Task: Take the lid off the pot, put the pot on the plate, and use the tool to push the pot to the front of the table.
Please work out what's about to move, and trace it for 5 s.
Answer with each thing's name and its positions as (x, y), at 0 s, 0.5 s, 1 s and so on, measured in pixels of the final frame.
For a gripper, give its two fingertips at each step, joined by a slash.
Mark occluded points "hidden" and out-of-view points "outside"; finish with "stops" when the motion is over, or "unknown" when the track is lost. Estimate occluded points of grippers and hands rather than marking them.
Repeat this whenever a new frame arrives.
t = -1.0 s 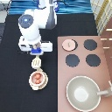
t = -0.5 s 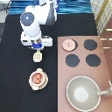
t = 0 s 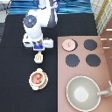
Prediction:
cream slotted spatula: (39, 55) (38, 63) (37, 71) (36, 77) (35, 82) (34, 86) (34, 82) (34, 77) (34, 71) (36, 67) (38, 64)
pink pot with sausages: (37, 79) (37, 83) (36, 90) (35, 95) (34, 101) (33, 106) stops
cream round plate: (39, 80) (39, 84) (38, 90) (37, 96) (36, 101) (35, 105) stops
gripper: (39, 49)/(42, 49) (38, 57)/(41, 57) (38, 65)/(40, 65) (37, 70)/(39, 70) (35, 74)/(38, 74) (34, 77)/(37, 77) (34, 72)/(37, 72) (33, 67)/(36, 67) (33, 61)/(36, 61) (35, 57)/(38, 57) (37, 56)/(40, 56)

